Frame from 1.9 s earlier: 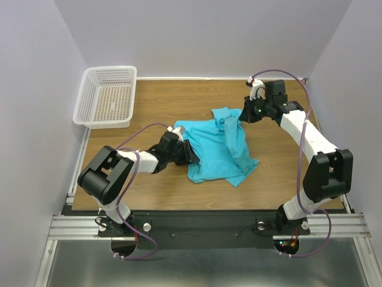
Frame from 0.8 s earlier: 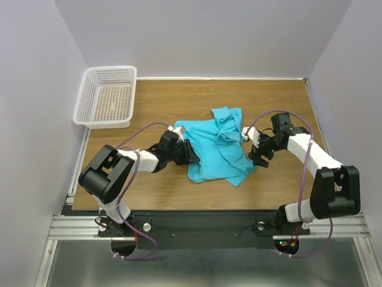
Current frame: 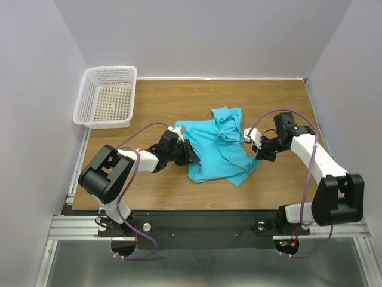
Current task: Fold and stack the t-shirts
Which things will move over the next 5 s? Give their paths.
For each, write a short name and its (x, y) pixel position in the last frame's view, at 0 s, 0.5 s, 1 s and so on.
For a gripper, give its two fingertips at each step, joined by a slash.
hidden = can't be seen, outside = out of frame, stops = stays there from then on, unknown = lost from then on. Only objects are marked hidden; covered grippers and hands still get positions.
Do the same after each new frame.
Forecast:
turquoise t-shirt: (218, 147) (219, 149) (218, 152) (218, 152) (220, 152) (225, 153) (228, 153) (229, 152) (229, 152) (227, 152) (237, 153)
robot's left gripper: (194, 161)/(199, 160) (193, 161)/(198, 160) (192, 160)/(197, 159) (192, 160)/(197, 159) (192, 160)/(197, 159) (192, 160)/(197, 159) (192, 160)/(197, 159) (192, 160)/(197, 159) (191, 160)/(197, 159) (181, 155)/(191, 153) (180, 174)/(191, 172)
robot's right gripper: (257, 159)/(257, 159) (261, 173)/(261, 173) (240, 196)/(233, 181) (230, 154)/(236, 148) (228, 146)/(229, 146) (268, 141)/(273, 139) (276, 146)/(291, 143) (273, 134)/(285, 135) (272, 131)/(276, 131) (284, 134)/(284, 134) (312, 148)/(312, 148)

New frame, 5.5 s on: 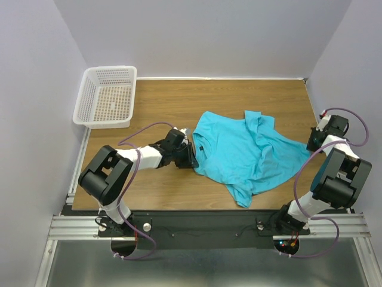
turquoise t-shirt: (247, 154) (229, 136) (227, 141) (228, 153) (227, 155) (227, 155) (227, 155) (226, 155) (222, 150) (225, 152) (225, 152)
robot's left gripper: (195, 166)/(198, 166) (158, 141)/(158, 141) (160, 160)/(160, 160) (159, 172)/(165, 169) (156, 140)/(167, 137) (171, 125)/(181, 123) (172, 123)/(182, 123) (182, 124)/(182, 124) (159, 123)/(159, 123) (163, 128)/(163, 128) (163, 133)/(163, 133)
robot's right gripper: (310, 148)/(310, 148) (327, 110)/(327, 110) (316, 149)/(316, 149) (305, 172)/(312, 170) (275, 135)/(284, 128) (234, 123)/(240, 118) (236, 126)/(242, 123) (238, 125)/(238, 125) (270, 116)/(270, 116) (274, 128)/(274, 128) (275, 137)/(282, 136)

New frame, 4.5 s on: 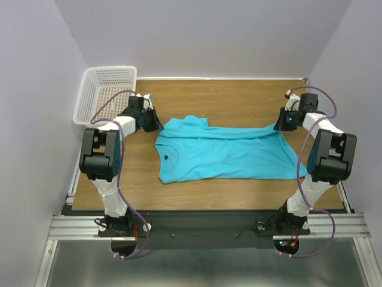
robot's right gripper: (274, 128)/(274, 128) (275, 137)/(282, 136) (275, 127)/(280, 127) (271, 131)/(275, 132) (273, 136)/(274, 136) (270, 154)/(276, 149) (259, 135)/(265, 131) (257, 141)/(264, 137) (261, 140)/(261, 140) (278, 117)/(278, 117) (274, 123)/(274, 123)

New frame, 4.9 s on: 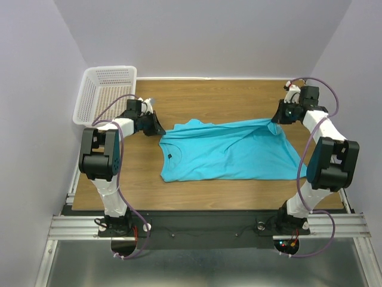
robot's left gripper: (165, 133)/(165, 133) (163, 133)/(163, 133) (163, 134)/(163, 134) (163, 134)/(163, 134) (163, 135)/(163, 135) (163, 135)/(163, 135) (163, 135)/(163, 135) (163, 135)/(163, 135) (163, 135)/(163, 135) (163, 135)/(163, 135) (161, 126)/(161, 126)
robot's right gripper: (274, 121)/(274, 121) (273, 125)/(275, 125) (261, 131)/(267, 130) (258, 138)/(263, 136) (259, 134)/(264, 133) (260, 134)/(263, 133) (261, 132)/(264, 131) (261, 131)/(263, 131) (261, 133)/(263, 133) (263, 130)/(263, 130) (292, 103)/(292, 103)

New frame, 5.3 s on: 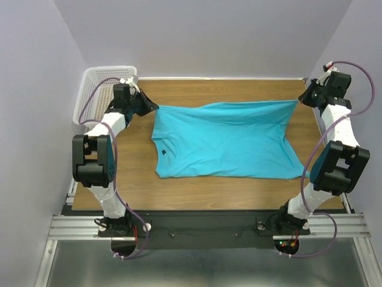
turquoise t-shirt: (226, 141) (226, 133) (227, 120) (229, 99) (227, 105) (220, 133) (218, 160) stops
robot's left gripper: (158, 107)/(158, 107) (156, 100)/(156, 100) (147, 95)/(147, 95) (127, 87)/(127, 87) (87, 71)/(87, 71) (142, 89)/(142, 89) (167, 109)/(167, 109) (165, 104)/(165, 104) (164, 110)/(164, 110) stops
robot's right gripper: (301, 98)/(301, 98) (304, 89)/(304, 89) (315, 67)/(315, 67) (350, 28)/(350, 28) outside (319, 75)/(319, 75) (283, 120)/(283, 120) (285, 110)/(285, 110) (285, 110)/(285, 110) (284, 111)/(284, 111) (282, 112)/(282, 112)

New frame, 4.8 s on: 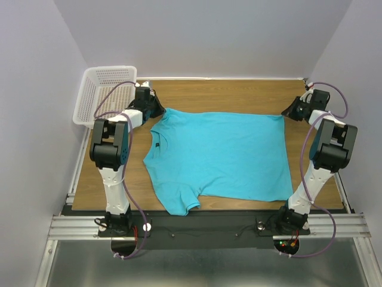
turquoise t-shirt: (217, 158) (216, 160) (216, 162) (216, 163) (215, 164) (215, 164) (215, 164) (215, 164) (215, 164) (215, 161) (217, 145)
robot's left gripper: (165, 111)/(165, 111) (163, 115)/(163, 115) (163, 138)/(163, 138) (158, 143)/(165, 139) (159, 116)/(167, 113) (160, 125)/(167, 122) (165, 122)/(169, 120) (168, 121)/(168, 121) (164, 111)/(164, 111) (163, 111)/(163, 111) (154, 71)/(154, 71)
robot's right gripper: (282, 113)/(282, 113) (284, 115)/(284, 115) (289, 142)/(289, 142) (287, 147)/(287, 147) (285, 149)/(285, 149) (284, 150)/(284, 150) (284, 150)/(284, 150) (284, 150)/(284, 150) (284, 150)/(284, 150) (283, 148)/(283, 148) (297, 92)/(297, 92)

